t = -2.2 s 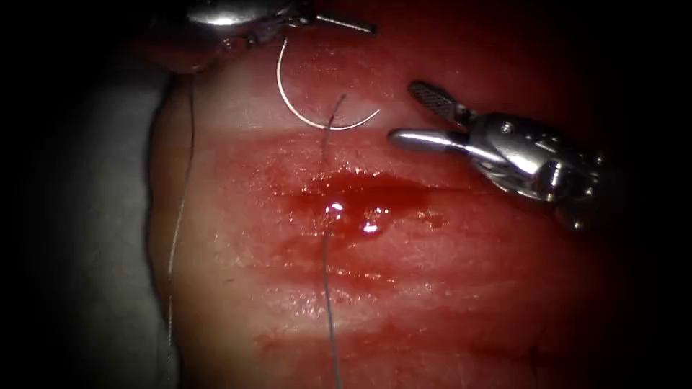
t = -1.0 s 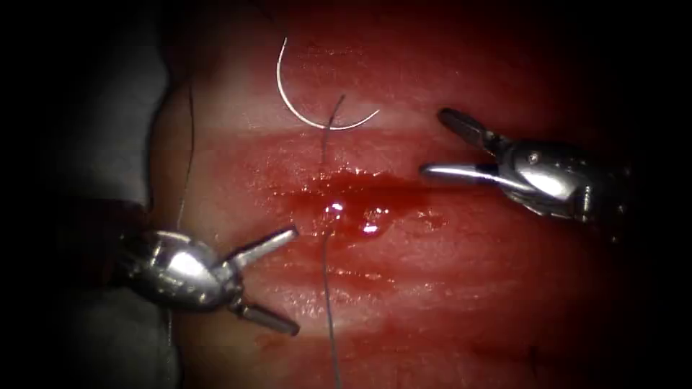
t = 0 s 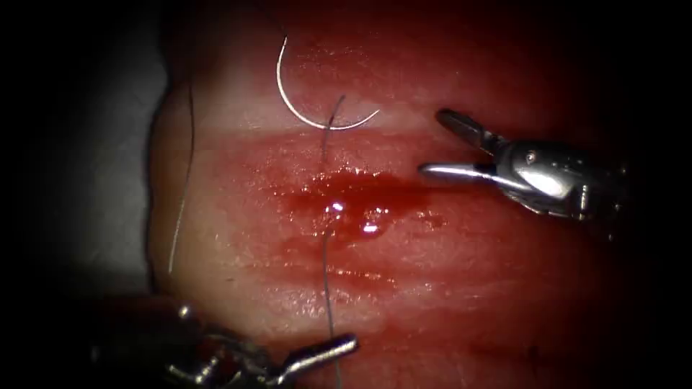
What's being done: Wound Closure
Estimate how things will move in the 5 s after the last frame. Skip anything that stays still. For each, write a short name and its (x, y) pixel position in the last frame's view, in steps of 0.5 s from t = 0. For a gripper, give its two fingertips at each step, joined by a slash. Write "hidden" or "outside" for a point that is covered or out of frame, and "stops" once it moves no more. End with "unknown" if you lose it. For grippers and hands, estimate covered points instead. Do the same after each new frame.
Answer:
suture thread: (325, 257) (324, 257) (330, 251) (331, 251) (331, 251) (344, 245) (368, 230) (375, 221) (371, 221) (347, 225) (273, 241)
left gripper: (355, 341)/(341, 388) (364, 350)/(364, 362) (360, 285)/(360, 298) (359, 282)/(359, 295) (358, 279)/(358, 291) (356, 268)/(352, 320) (367, 258)/(359, 366) (391, 274)/(388, 370) (402, 300)/(400, 357) (379, 320)/(379, 333) (265, 322)/(266, 335)
right gripper: (438, 113)/(419, 170) (431, 121)/(414, 178) (364, 164)/(360, 227) (324, 202)/(331, 260) (312, 229)/(316, 260) (323, 222)/(324, 234) (357, 175)/(357, 185) (368, 152)/(368, 162) (369, 146)/(368, 156) (368, 162)/(367, 171) (372, 207)/(372, 229)

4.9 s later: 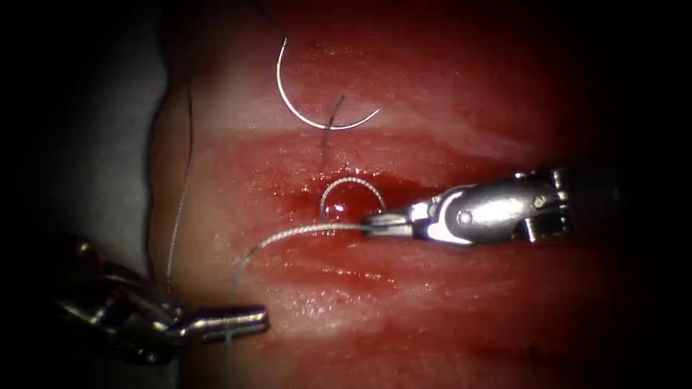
suture thread: (270, 239) (283, 251) (289, 251) (290, 248) (278, 235) (263, 219) (276, 219) (297, 223) (307, 226) (305, 227) (285, 232)
left gripper: (267, 313)/(268, 326) (255, 356)/(255, 368) (266, 362)/(266, 374) (268, 365)/(268, 377) (276, 314)/(276, 325) (287, 250)/(287, 260) (305, 239)/(305, 248) (328, 261)/(328, 271) (345, 291)/(344, 301) (345, 268)/(343, 279) (325, 200)/(322, 213)
right gripper: (364, 220)/(364, 230) (401, 153)/(404, 224) (402, 125)/(403, 146) (313, 138)/(316, 149) (296, 166)/(299, 177) (302, 195)/(305, 206) (295, 210)/(299, 220) (278, 157)/(283, 212) (277, 139)/(276, 206) (276, 154)/(274, 215) (276, 179)/(278, 234)

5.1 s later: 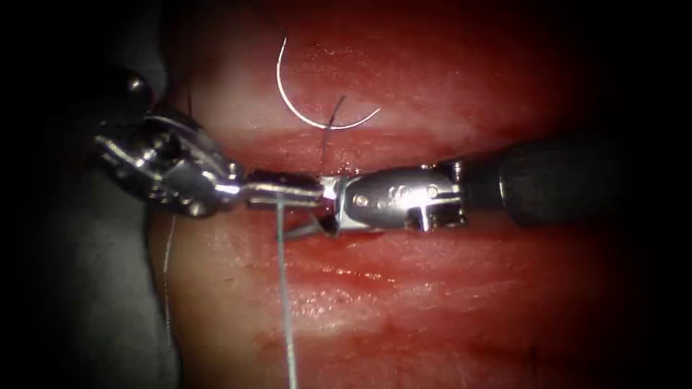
suture thread: (281, 232) (281, 232) (293, 232) (296, 232) (293, 232) (274, 233) (268, 235) (276, 237) (294, 239) (314, 240) (319, 237)
left gripper: (321, 186)/(318, 200) (308, 143)/(305, 157) (312, 135)/(311, 147) (308, 144)/(307, 155) (304, 149)/(303, 160) (303, 167)/(302, 178) (290, 179)/(289, 190) (299, 202)/(298, 212) (322, 215)/(320, 225) (342, 215)/(341, 225) (344, 210)/(344, 219)
right gripper: (276, 184)/(279, 238) (279, 193)/(287, 253) (276, 209)/(290, 265) (272, 215)/(286, 261) (264, 208)/(282, 271) (269, 188)/(284, 260) (292, 177)/(310, 248) (303, 152)/(311, 216) (312, 146)/(309, 195) (336, 153)/(333, 186) (331, 139)/(323, 170)

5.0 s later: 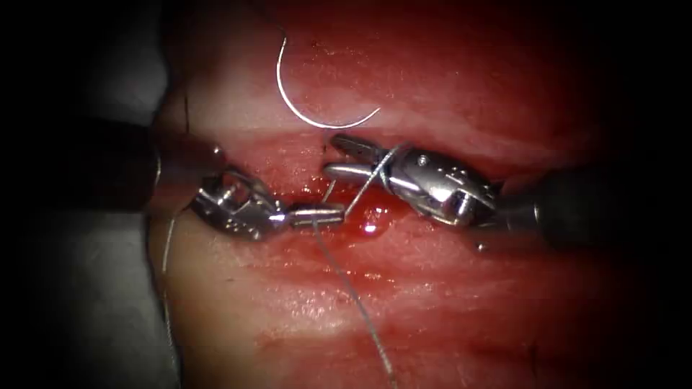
suture thread: (319, 237) (317, 232) (309, 233) (298, 233) (304, 218) (310, 203) (312, 192) (321, 194) stops
left gripper: (344, 210)/(344, 219) (341, 202)/(341, 213) (333, 206)/(332, 216) (312, 193)/(312, 202) (279, 109)/(280, 121) (283, 9)/(283, 21) outside outside outside outside outside
right gripper: (331, 139)/(323, 170) (330, 121)/(313, 155) (308, 140)/(303, 153) (313, 136)/(308, 145) (310, 149)/(303, 158) (300, 174)/(292, 184) (307, 193)/(300, 204) (321, 246)/(314, 255) (324, 280)/(318, 289) (323, 283)/(316, 292) (324, 286)/(315, 301)

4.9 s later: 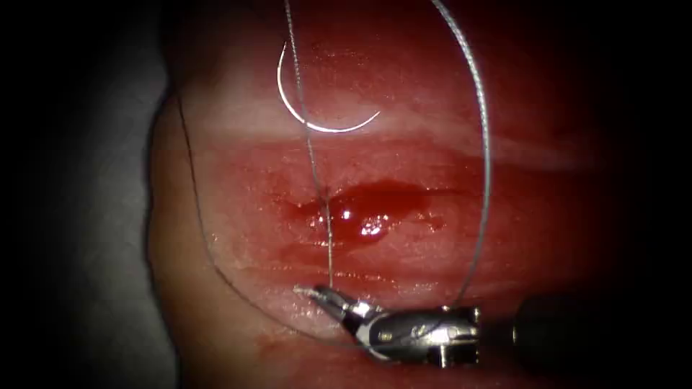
suture thread: (323, 197) (323, 195) (322, 199) (318, 222) (317, 240) (318, 238) (298, 229) (304, 229) (307, 227) (303, 227) (308, 232)
left gripper: outside outside (271, 110)/(273, 125) (288, 195)/(288, 210) (301, 265)/(301, 279) (296, 265)/(296, 278) (262, 232)/(264, 245) (266, 218)/(268, 231) (293, 219)/(295, 231) (293, 209)/(295, 220) (323, 217)/(324, 229)
right gripper: (321, 286)/(315, 295) (333, 286)/(316, 323) (336, 277)/(313, 331) (304, 231)/(294, 260) (276, 188)/(276, 198) (266, 164)/(265, 176) (271, 171)/(271, 184) (278, 200)/(283, 211) (289, 187)/(296, 198) (294, 221)/(303, 230) (304, 255)/(313, 264)

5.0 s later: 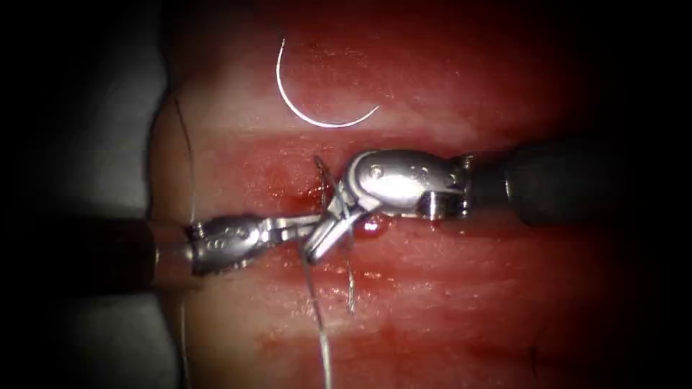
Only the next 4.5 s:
suture thread: (308, 232) (319, 236) (313, 232) (311, 233) (309, 235) (312, 237) (327, 251) (337, 262) (336, 260) (321, 248)
left gripper: (323, 217)/(324, 229) (337, 213)/(338, 225) (331, 211)/(332, 223) (324, 219)/(325, 231) (311, 230)/(312, 242) (308, 270)/(308, 283) (305, 340)/(305, 352) (306, 374)/(306, 386) outside outside
right gripper: (304, 255)/(313, 264) (306, 285)/(358, 310) (322, 289)/(370, 309) (325, 293)/(361, 308) (334, 293)/(347, 300) (328, 275)/(336, 282) (333, 279)/(342, 285) (332, 281)/(342, 289) (330, 233)/(339, 241) (317, 163)/(324, 172)

